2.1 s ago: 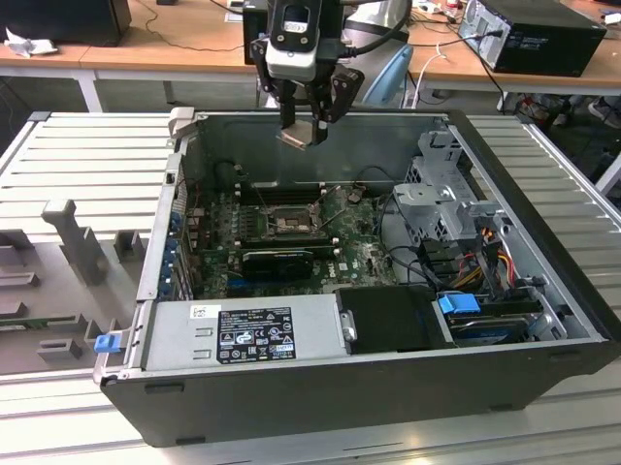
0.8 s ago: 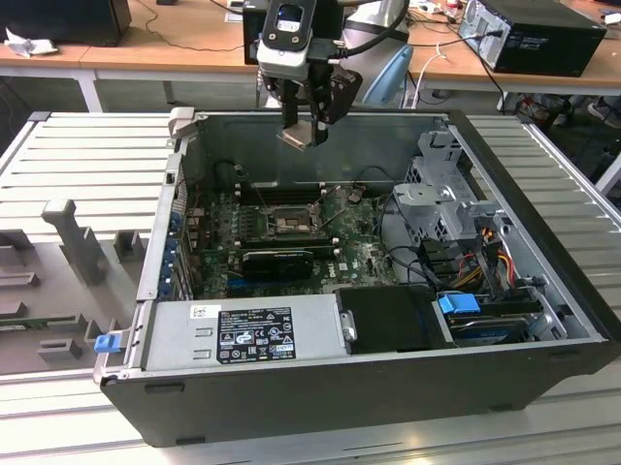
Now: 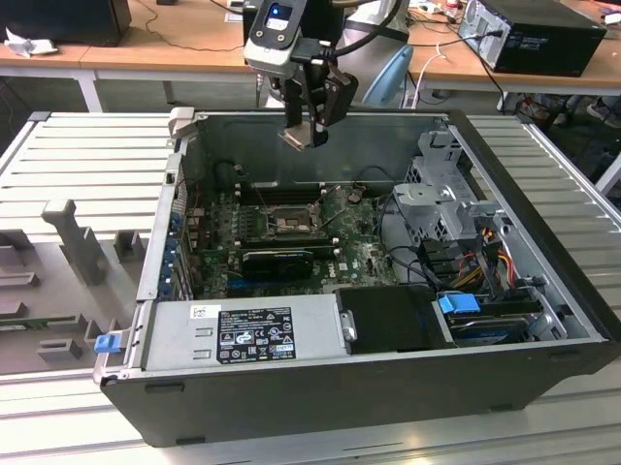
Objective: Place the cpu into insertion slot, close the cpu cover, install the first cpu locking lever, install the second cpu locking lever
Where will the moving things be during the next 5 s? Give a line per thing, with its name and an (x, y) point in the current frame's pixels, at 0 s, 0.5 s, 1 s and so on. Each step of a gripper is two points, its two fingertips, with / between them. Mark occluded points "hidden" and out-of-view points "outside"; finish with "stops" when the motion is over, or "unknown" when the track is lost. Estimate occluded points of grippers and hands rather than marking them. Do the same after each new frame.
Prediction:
silver CPU chip: (303, 136) (303, 136) (304, 136) (305, 136) (305, 137) (306, 138) (307, 140) (307, 141) (308, 143) (308, 147) (305, 155)
gripper: (317, 148)/(296, 130) (317, 148)/(297, 131) (316, 149)/(299, 131) (316, 150)/(300, 131) (315, 150)/(301, 131) (315, 151)/(303, 131) (314, 152)/(304, 132) (313, 154)/(306, 134) (311, 156)/(307, 135) (310, 165)/(307, 144) (309, 172)/(306, 151)

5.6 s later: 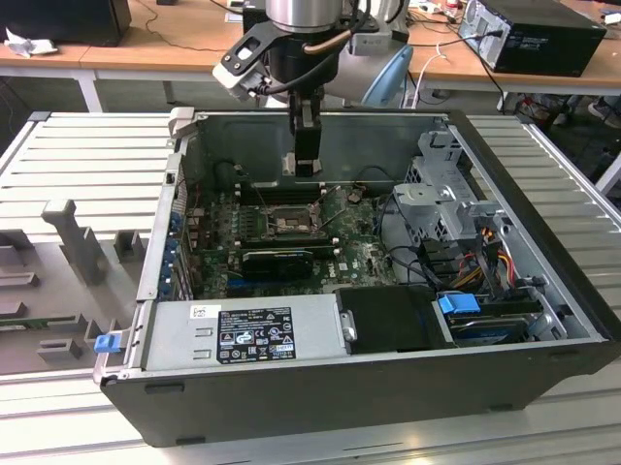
silver CPU chip: (302, 165) (299, 168) (297, 170) (297, 172) (296, 174) (295, 179) (295, 183) (295, 190) (295, 198) (294, 202) (294, 206)
gripper: (304, 179)/(301, 158) (301, 183)/(298, 162) (299, 186)/(297, 165) (299, 188)/(297, 167) (298, 189)/(296, 169) (297, 195)/(295, 174) (297, 199)/(295, 179) (297, 207)/(293, 186) (297, 213)/(293, 192) (296, 217)/(293, 197) (295, 221)/(292, 201)

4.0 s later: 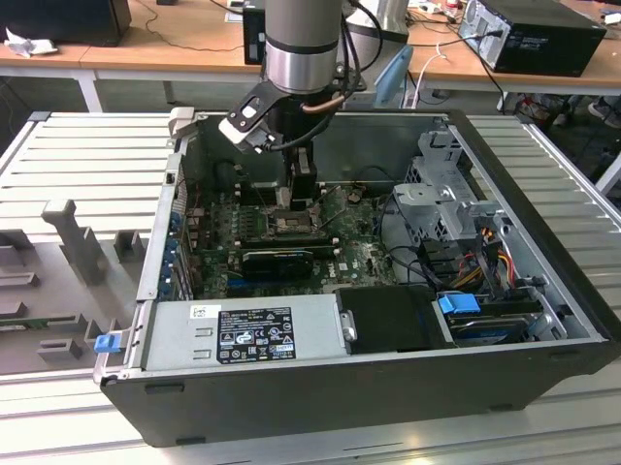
silver CPU chip: (295, 198) (294, 202) (294, 206) (294, 211) (293, 215) stops
gripper: (297, 213)/(293, 192) (296, 217)/(293, 197) (295, 221)/(292, 201) (294, 226)/(291, 206) (293, 229)/(291, 209) (293, 232)/(291, 212) stops

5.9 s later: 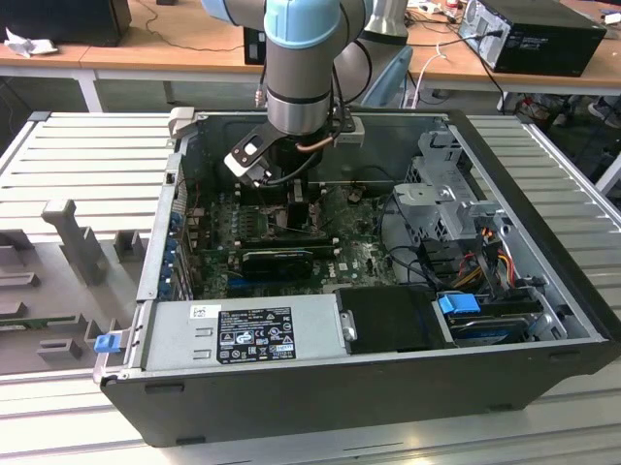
gripper: (294, 234)/(291, 212) (294, 233)/(291, 210) (294, 230)/(291, 207) (294, 228)/(292, 205) (293, 220)/(292, 210) (293, 213)/(293, 212) (293, 210)/(293, 209) (293, 205)/(293, 205) (294, 201)/(294, 201) (304, 201)/(304, 201) (309, 200)/(309, 200)

